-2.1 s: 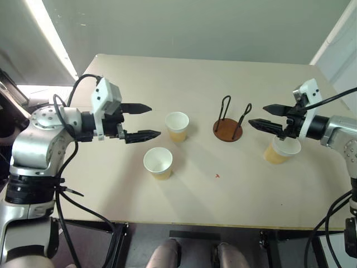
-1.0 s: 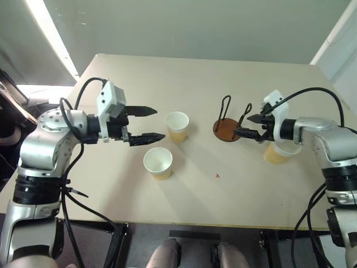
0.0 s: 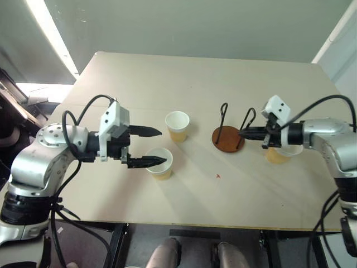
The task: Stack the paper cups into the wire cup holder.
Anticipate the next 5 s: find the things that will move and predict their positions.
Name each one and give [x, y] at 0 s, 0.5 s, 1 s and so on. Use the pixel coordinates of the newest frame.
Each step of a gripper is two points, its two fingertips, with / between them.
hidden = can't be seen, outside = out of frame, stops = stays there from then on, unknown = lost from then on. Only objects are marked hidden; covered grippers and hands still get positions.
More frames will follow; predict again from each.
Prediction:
wire cup holder with wooden base: [230, 132] [224, 162] [223, 166] stops
yellow and white paper cup: [158, 163] [158, 163] [158, 163] [158, 163] [158, 163] [162, 159] [167, 154] [176, 141] [204, 131] [227, 127] [227, 145]
left gripper: [162, 133]/[167, 160] [165, 143]/[165, 173] [167, 141]/[167, 170] [166, 143]/[165, 175] [163, 154]/[157, 185] [164, 154]/[161, 178] [167, 155]/[168, 170] [175, 147]/[178, 156] [201, 135]/[205, 146] [222, 129]/[225, 142] [225, 132]/[223, 150]
right gripper: [239, 131]/[238, 133] [236, 160]/[235, 162] [237, 162]/[237, 180] [269, 132]/[266, 154] [267, 132]/[265, 154] [265, 130]/[263, 151] [265, 126]/[261, 147] [267, 119]/[262, 141] [276, 123]/[270, 145] [283, 127]/[277, 149] [283, 131]/[277, 153]

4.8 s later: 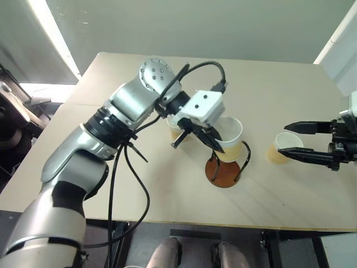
yellow and white paper cup: [228, 138] [227, 152] [226, 161] stops
yellow and white paper cup: [282, 149] [282, 149] [282, 149] [282, 148] [282, 145] [264, 138] [243, 131] [239, 136] [235, 143] [226, 158] [226, 158]
left gripper: [222, 140]/[224, 153] [228, 122]/[221, 147] [210, 114]/[202, 145] [185, 116]/[185, 146] [182, 119]/[182, 149] [181, 125]/[179, 155] [181, 130]/[177, 161] [181, 131]/[177, 161] [181, 131]/[177, 161] [182, 127]/[179, 157] [180, 116]/[178, 142]
right gripper: [284, 128]/[278, 150] [283, 134]/[276, 155] [284, 136]/[278, 157] [285, 139]/[281, 158] [283, 145]/[279, 154] [268, 141]/[263, 149] [250, 135]/[244, 145] [245, 141]/[241, 150] [240, 147]/[239, 156] [231, 125]/[235, 152] [247, 103]/[240, 126]

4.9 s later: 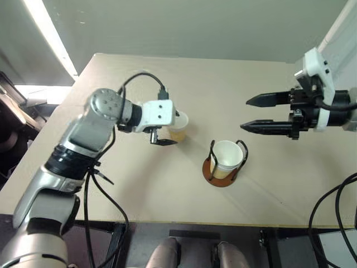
yellow and white paper cup: [177, 126] [177, 126] [177, 125] [191, 111] [221, 107] [232, 125] [228, 145] [228, 150] [228, 155] stops
left gripper: [180, 116]/[178, 142] [180, 116]/[177, 140] [180, 127]/[181, 138] [191, 118]/[193, 125] [217, 114]/[220, 124] [228, 132]/[229, 142] [223, 143]/[224, 154] [214, 117]/[218, 136] [206, 91]/[213, 118] [178, 93]/[192, 114] [169, 91]/[185, 110]
right gripper: [246, 103]/[240, 126] [250, 105]/[244, 128] [255, 102]/[250, 128] [266, 110]/[265, 137] [271, 120]/[275, 147] [274, 124]/[277, 150] [277, 124]/[278, 150] [278, 116]/[276, 138] [278, 109]/[273, 127] [279, 102]/[269, 115] [277, 102]/[266, 112]

